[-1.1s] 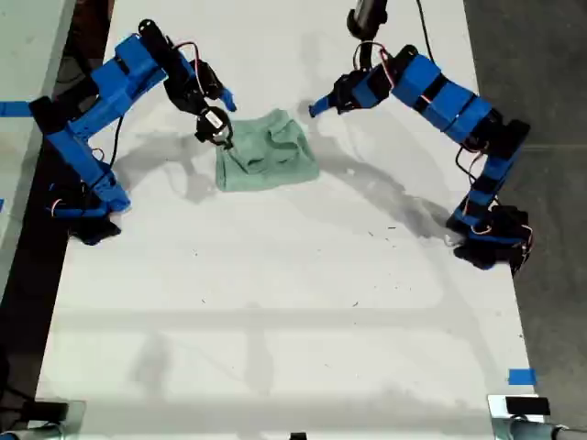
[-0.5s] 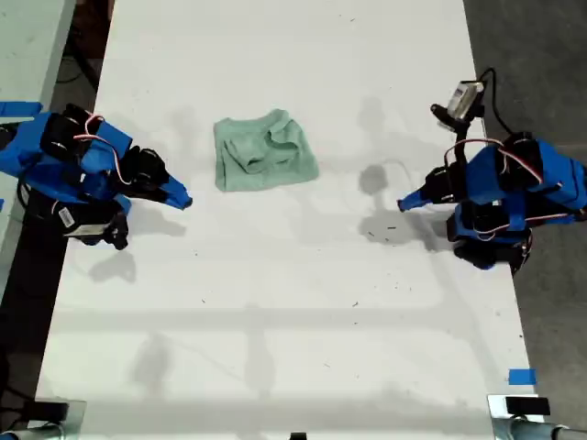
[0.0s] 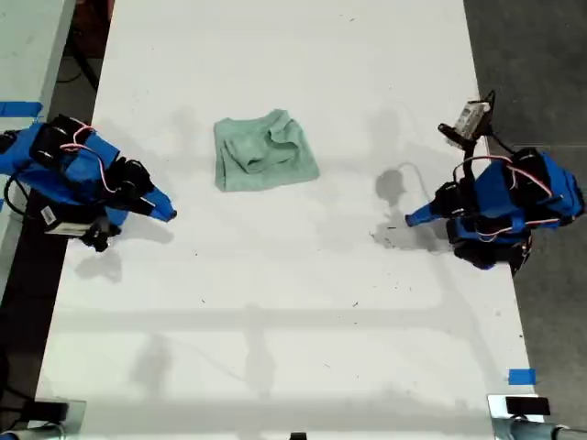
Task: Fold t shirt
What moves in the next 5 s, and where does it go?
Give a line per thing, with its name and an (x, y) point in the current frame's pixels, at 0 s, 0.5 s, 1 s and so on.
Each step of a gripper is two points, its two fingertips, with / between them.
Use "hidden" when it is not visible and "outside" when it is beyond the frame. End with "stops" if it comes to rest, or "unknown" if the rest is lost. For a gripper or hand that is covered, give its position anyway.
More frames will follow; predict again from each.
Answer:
robot's left gripper: (173, 219)/(173, 219) (182, 244)/(182, 244) (183, 254)/(183, 254) (174, 267)/(177, 268) stops
robot's right gripper: (414, 221)/(411, 220) (408, 249)/(400, 250) (410, 263)/(402, 267) stops

